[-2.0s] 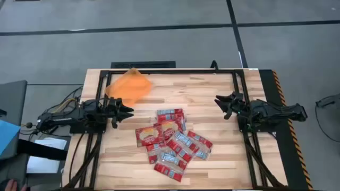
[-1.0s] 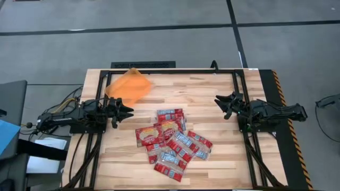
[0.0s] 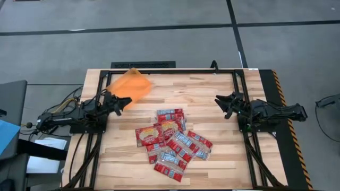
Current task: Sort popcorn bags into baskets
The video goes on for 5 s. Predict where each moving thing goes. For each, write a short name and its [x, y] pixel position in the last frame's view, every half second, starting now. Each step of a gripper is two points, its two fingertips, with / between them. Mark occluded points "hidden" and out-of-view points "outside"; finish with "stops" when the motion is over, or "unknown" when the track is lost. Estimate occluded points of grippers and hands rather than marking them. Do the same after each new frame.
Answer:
red popcorn bag: [149, 136] [149, 136] [149, 136] [149, 136] [150, 136] [152, 126] [144, 94] [136, 78] [136, 81] [134, 83] [134, 85]
robot's left gripper: [131, 98]/[132, 100] [134, 103]/[133, 106] [144, 118]/[144, 125] [151, 125]/[150, 133] [148, 136]/[148, 136] [153, 128]/[153, 128] [148, 93]/[148, 93] [135, 77]/[135, 77] [136, 82]/[136, 81] [134, 81]/[136, 79] [136, 80]/[141, 76]

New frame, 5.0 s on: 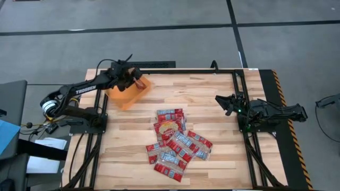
red popcorn bag: [168, 129] [168, 129] [168, 130] [168, 131] [168, 131] [166, 130] [164, 129] [157, 110] [139, 102] [122, 94] [121, 93]
red and blue popcorn bag: [172, 123] [172, 123] [172, 122] [173, 122] [173, 121] [173, 120] [173, 119] [172, 116] stops
red and blue popcorn bag: [171, 118] [171, 118] [171, 117] [172, 116] [172, 116] [172, 115] [173, 114] [173, 110] stops
robot's left gripper: [136, 80]/[141, 76] [149, 90]/[152, 91] [156, 112]/[157, 121] [163, 125]/[163, 134] [161, 123]/[163, 131] [157, 124]/[158, 131] [156, 127]/[157, 127] [150, 110]/[150, 110] [120, 96]/[120, 96] stops

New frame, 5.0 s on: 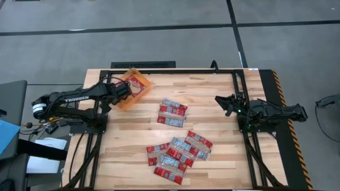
red and blue popcorn bag: [172, 116] [172, 116] [172, 116] [171, 115] [171, 115] [171, 115] [169, 115] [169, 116] [169, 117] [172, 121] [175, 122]
red and blue popcorn bag: [173, 110] [173, 110] [173, 110] [173, 110] [173, 110] [173, 109] [173, 109] [173, 109] [173, 109] [171, 107] [169, 104]
robot's left gripper: [119, 97]/[119, 97] [119, 98]/[123, 94] [151, 85]/[156, 87] [172, 102]/[173, 111] [170, 110]/[169, 119] [166, 113]/[166, 114] [169, 110]/[169, 110] [158, 104]/[159, 108] [157, 106]/[159, 113] [158, 117]/[159, 119] [165, 117]/[165, 117]

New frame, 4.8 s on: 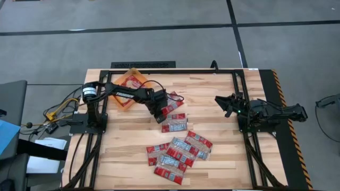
red and blue popcorn bag: [174, 123] [177, 121] [169, 115] [169, 116] [169, 117] [170, 119] [170, 120] [169, 116] [163, 102] [148, 81] [136, 82]
robot's left gripper: [160, 119]/[160, 119] [168, 111]/[168, 111] [162, 102]/[162, 102] [163, 103]/[164, 107] [171, 108]/[171, 115] [169, 114]/[169, 121] [169, 116]/[170, 116] [171, 113]/[171, 113] [164, 94]/[164, 94] [145, 75]/[146, 75] [134, 79]/[134, 79]

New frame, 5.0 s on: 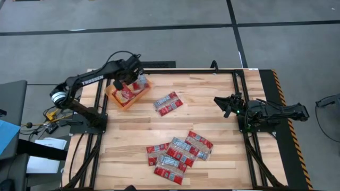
red and blue popcorn bag: [168, 104] [168, 104] [168, 104] [168, 104] [168, 104] [169, 104] [171, 105] [170, 106] [160, 100] [137, 93] [125, 94]
robot's left gripper: [134, 79]/[134, 79] [131, 80]/[131, 80] [128, 80]/[130, 78] [146, 80]/[150, 79] [163, 93]/[167, 97] [162, 96]/[167, 103] [161, 105]/[163, 107] [165, 107]/[165, 107] [156, 95]/[156, 95] [133, 88]/[133, 88] [121, 94]/[121, 94]

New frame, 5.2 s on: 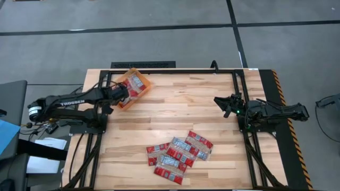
red and blue popcorn bag: [198, 145] [198, 145] [198, 145] [198, 145] [198, 145] [198, 145] [198, 145] [198, 145] [198, 145] [186, 140] [165, 129]
red and blue popcorn bag: [183, 152] [183, 152] [183, 152] [183, 152] [183, 152] [183, 152] [183, 152] [183, 152] [183, 152] [180, 150] [166, 141]
red and blue popcorn bag: [161, 154] [161, 154] [161, 154] [161, 154] [161, 154] [161, 154] [161, 154] [161, 154] [161, 154] [158, 155] [152, 160]
robot's left gripper: [120, 97]/[120, 97] [114, 99]/[115, 98] [120, 96]/[124, 94] [128, 95]/[129, 95] [128, 101]/[128, 101] [131, 99]/[131, 99] [154, 109]/[156, 112] [152, 111]/[155, 114] [148, 113]/[151, 117] [146, 115]/[149, 119] [147, 109]/[150, 113]
robot's right gripper: [214, 99]/[215, 98] [214, 99]/[215, 98] [214, 100]/[215, 98] [214, 99]/[215, 98] [214, 99]/[215, 98] [214, 99]/[215, 98] [212, 108]/[212, 106] [213, 138]/[213, 138] [214, 151]/[214, 151] [199, 140]/[199, 139] [174, 121]/[174, 120]

